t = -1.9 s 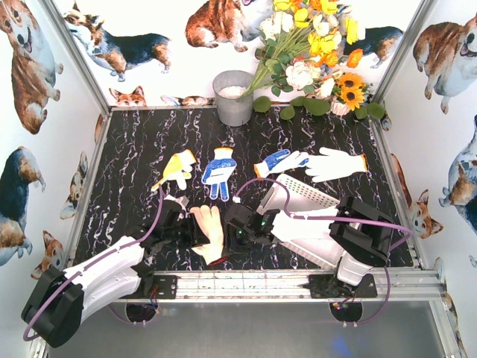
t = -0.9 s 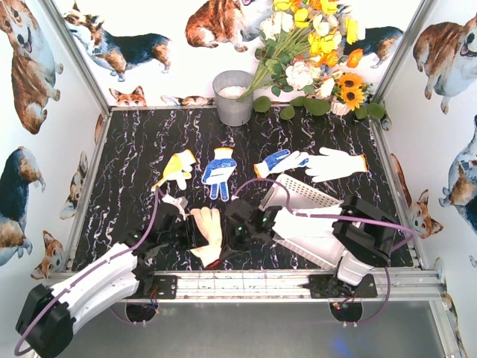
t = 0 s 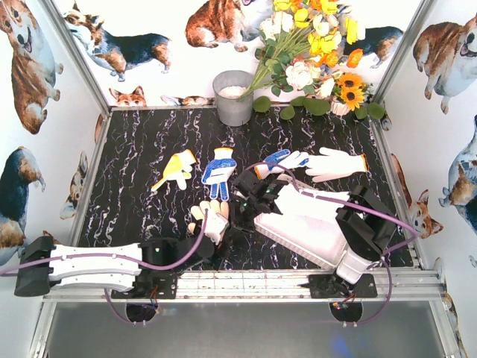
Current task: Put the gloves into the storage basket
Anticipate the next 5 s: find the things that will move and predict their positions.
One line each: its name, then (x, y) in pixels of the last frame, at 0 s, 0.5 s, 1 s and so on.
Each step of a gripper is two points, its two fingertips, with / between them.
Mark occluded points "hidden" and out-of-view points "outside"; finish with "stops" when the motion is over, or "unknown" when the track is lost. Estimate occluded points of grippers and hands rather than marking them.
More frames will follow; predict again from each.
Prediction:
cream glove with red cuff: (212, 227) (213, 227) (216, 229) (218, 228) (218, 226) (218, 226) (218, 226) (217, 225) (223, 220) (238, 209) (263, 199)
left gripper: (225, 248)/(221, 252) (225, 247)/(222, 251) (227, 245)/(224, 249) (227, 238)/(225, 242) (227, 235)/(225, 238) (229, 235)/(227, 239) (229, 235)/(227, 239) (228, 230)/(227, 247) (222, 227)/(217, 244) (191, 192)/(192, 216) (185, 178)/(186, 207)
right gripper: (230, 224)/(236, 231) (231, 215)/(240, 229) (231, 211)/(241, 227) (227, 217)/(241, 229) (225, 224)/(239, 234) (225, 228)/(235, 239) (226, 232)/(232, 239) (229, 232)/(233, 235) (234, 227)/(237, 229) (244, 212)/(248, 214) (268, 200)/(272, 202)

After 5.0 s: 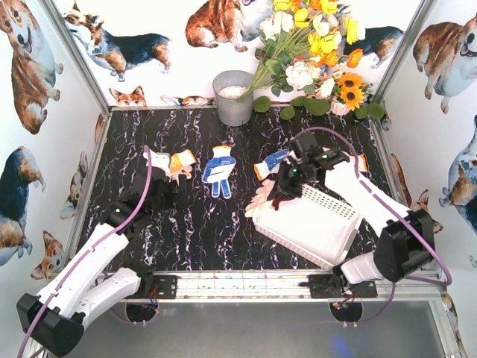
cream glove with red cuff: (265, 198) (270, 202) (274, 204) (280, 210) (285, 216) (292, 220) (301, 223) (306, 225) stops
left gripper: (185, 177)/(186, 207) (184, 176)/(185, 207) (183, 176)/(184, 207) (182, 176)/(183, 207) (182, 175)/(183, 207) (182, 175)/(183, 207) (182, 175)/(183, 207) (184, 173)/(183, 203) (192, 167)/(189, 188) (187, 155)/(196, 169) (185, 153)/(195, 163)
right gripper: (270, 199)/(274, 201) (281, 208)/(285, 210) (288, 213)/(292, 215) (293, 219)/(297, 221) (300, 226)/(304, 228) (307, 227)/(313, 229) (313, 220)/(328, 224) (315, 211)/(336, 218) (314, 202)/(331, 210) (316, 205)/(332, 214) (315, 202)/(331, 218)

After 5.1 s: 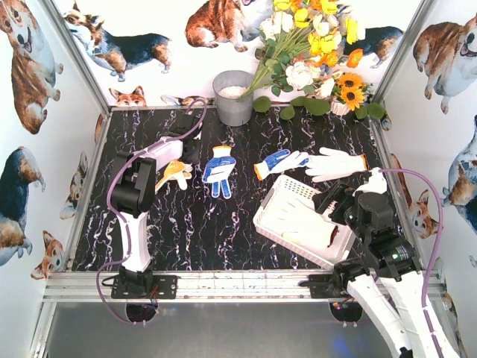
white glove with yellow palm: (177, 169) (180, 170) (198, 178) (213, 209) (218, 222) (222, 227) (228, 218) (236, 215) (221, 231) (213, 240) (213, 243)
left gripper: (186, 153)/(194, 163) (189, 157)/(191, 161) (195, 163)/(194, 166) (209, 194)/(207, 197) (218, 210)/(217, 213) (221, 209)/(219, 213) (216, 191)/(214, 200) (193, 156)/(192, 182) (178, 165)/(179, 185) (170, 170)/(172, 187) (168, 173)/(170, 189)
right gripper: (314, 201)/(330, 219) (303, 201)/(321, 218) (275, 199)/(292, 210) (247, 202)/(264, 211) (230, 212)/(238, 219) (222, 220)/(226, 223) (228, 210)/(229, 213) (233, 210)/(236, 214) (215, 238)/(219, 241) (205, 249)/(213, 255) (213, 217)/(231, 238)

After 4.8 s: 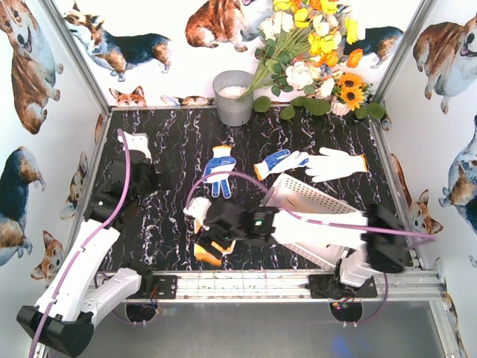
white glove with yellow palm: (335, 165) (335, 165) (335, 165) (335, 165) (335, 165) (338, 165) (327, 160) (296, 166) (266, 184) (243, 203) (230, 209)
left gripper: (168, 172)/(171, 189) (167, 173)/(168, 189) (168, 177)/(168, 192) (168, 180)/(168, 193) (168, 180)/(168, 193) (167, 180)/(167, 193) (169, 181)/(169, 194) (189, 175)/(181, 191) (212, 177)/(201, 191) (226, 188)/(222, 195) (233, 194)/(232, 197)
right gripper: (195, 240)/(221, 260) (240, 183)/(247, 206) (295, 174)/(312, 195) (337, 164)/(360, 185) (343, 158)/(357, 171) (349, 153)/(355, 159) (337, 150)/(339, 153) (303, 157)/(305, 160) (271, 173)/(272, 176) (244, 189)/(246, 193) (234, 196)/(237, 200)

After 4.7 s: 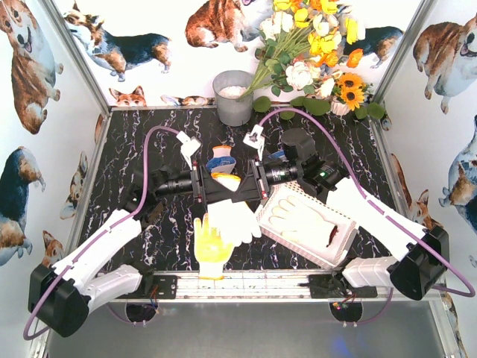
white glove with yellow palm: (232, 211) (228, 208) (225, 208) (227, 219) (227, 218) (231, 206) (234, 195) (232, 188) (220, 190) (222, 197) (226, 206)
left gripper: (233, 193)/(232, 197) (233, 194)/(231, 197) (234, 197)/(232, 200) (239, 209)/(236, 212) (239, 210)/(237, 213) (237, 198)/(235, 205) (235, 187)/(232, 198) (231, 178)/(229, 189) (224, 176)/(222, 180) (228, 190)/(226, 193) (231, 202)/(229, 205)
right gripper: (231, 197)/(233, 201) (236, 195)/(239, 200) (239, 195)/(243, 201) (233, 202)/(237, 207) (233, 199)/(235, 202) (233, 184)/(235, 187) (233, 170)/(235, 173) (239, 160)/(244, 166) (256, 160)/(268, 174) (248, 180)/(257, 190) (240, 191)/(245, 197)

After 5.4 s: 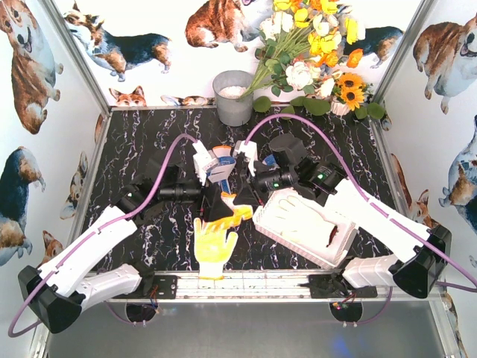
white glove with yellow palm: (213, 244) (213, 244) (213, 244) (213, 241) (213, 234) (212, 230) (211, 230) (211, 230) (211, 232) (211, 235) (211, 236)
white glove with yellow palm: (230, 213) (249, 190) (249, 184) (244, 181) (242, 180) (233, 175) (218, 183) (211, 201) (212, 209) (211, 215) (211, 222)
left gripper: (233, 213)/(231, 216) (225, 231)/(222, 235) (226, 241)/(223, 246) (227, 236)/(224, 241) (229, 225)/(225, 231) (207, 193)/(203, 205) (169, 172)/(168, 187) (153, 174)/(154, 189) stops
right gripper: (233, 201)/(236, 204) (250, 181)/(252, 184) (252, 175)/(255, 178) (249, 173)/(251, 176) (246, 171)/(248, 174) (235, 167)/(237, 170) (217, 179)/(219, 182) (207, 200)/(210, 203) (207, 213)/(210, 216) (206, 221)/(210, 224) (208, 233)/(212, 236)

